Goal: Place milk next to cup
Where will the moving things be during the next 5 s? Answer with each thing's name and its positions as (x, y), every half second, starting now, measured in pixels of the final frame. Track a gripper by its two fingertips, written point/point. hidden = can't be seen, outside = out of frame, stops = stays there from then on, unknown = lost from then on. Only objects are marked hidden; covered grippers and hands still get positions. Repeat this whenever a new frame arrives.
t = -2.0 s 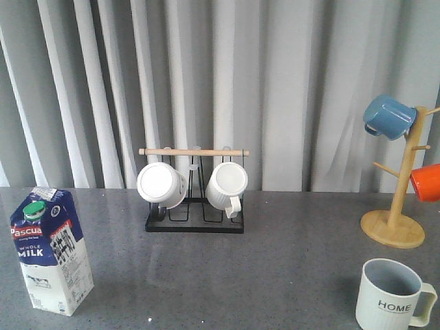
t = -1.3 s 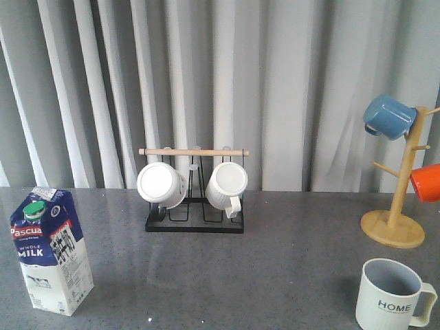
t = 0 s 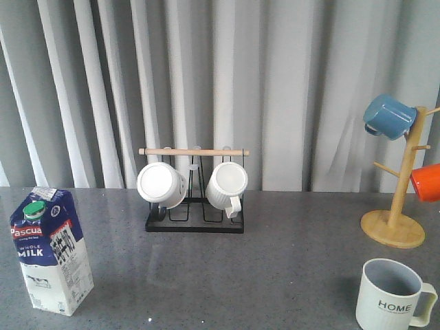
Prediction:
white HOME mug: (394, 296) (394, 296) (394, 296) (394, 296) (394, 296) (394, 296) (394, 296) (394, 296) (394, 295) (338, 287) (289, 292)
robot's right gripper: outside outside outside outside outside outside outside outside (426, 311)/outside (376, 268)/(378, 268) (307, 303)/(309, 302)

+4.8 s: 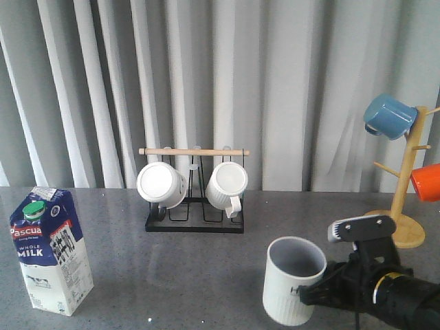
white HOME mug: (296, 280) (282, 306) stops
robot's left gripper: outside outside outside outside outside outside outside outside/(12, 141) outside/(33, 174) (4, 195)/(40, 197) (16, 214)/(51, 215)
robot's right gripper: (322, 276)/(324, 275) (307, 307)/(311, 306) (310, 312)/(335, 309) outside outside outside outside outside stops

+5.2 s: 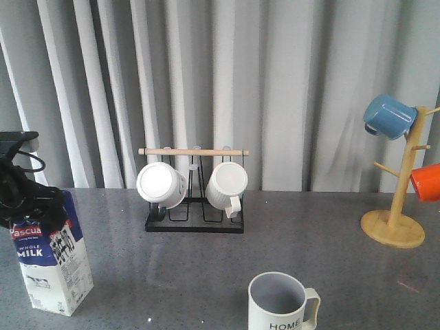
blue and white milk carton: (52, 251) (55, 250) (123, 171) (157, 205) (190, 241) (202, 254) (208, 261) (215, 265) stops
robot's left gripper: (23, 224)/(57, 225) (40, 227)/(59, 227) (96, 156)/(110, 151) (155, 146)/(172, 145) (185, 214)/(203, 215) (192, 233)/(210, 234) (193, 235)/(222, 236) (190, 212)/(221, 211) (162, 123)/(171, 122) (70, 33)/(70, 33) (56, 18)/(56, 18)

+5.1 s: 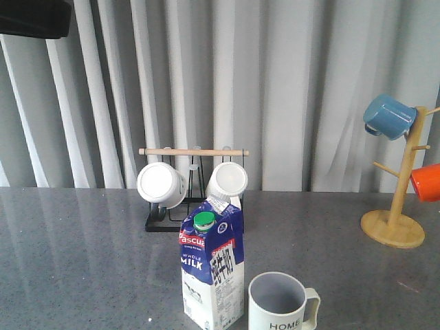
robot's left gripper: (56, 18)/(56, 18) outside outside outside stops

